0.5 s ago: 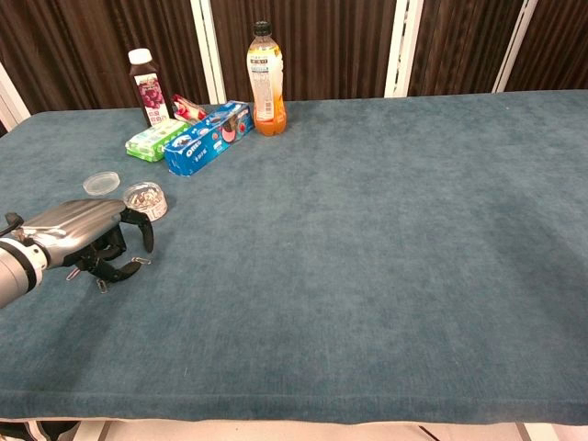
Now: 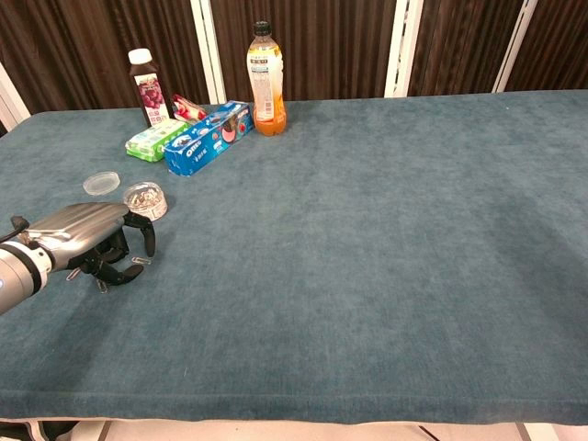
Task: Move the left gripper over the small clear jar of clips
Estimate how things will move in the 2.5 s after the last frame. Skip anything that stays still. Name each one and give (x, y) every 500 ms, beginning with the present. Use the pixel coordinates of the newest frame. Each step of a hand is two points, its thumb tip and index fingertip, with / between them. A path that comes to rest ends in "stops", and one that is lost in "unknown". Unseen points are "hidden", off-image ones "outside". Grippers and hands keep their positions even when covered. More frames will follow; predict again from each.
metal paper clip: (141, 261) (140, 263) (131, 254) (124, 215) (129, 182) (134, 186)
left robot hand: (141, 268)/(151, 255) (141, 267)/(145, 263) (134, 257)/(137, 252) (128, 219)/(129, 212) (131, 185)/(132, 179) (134, 188)/(137, 183)

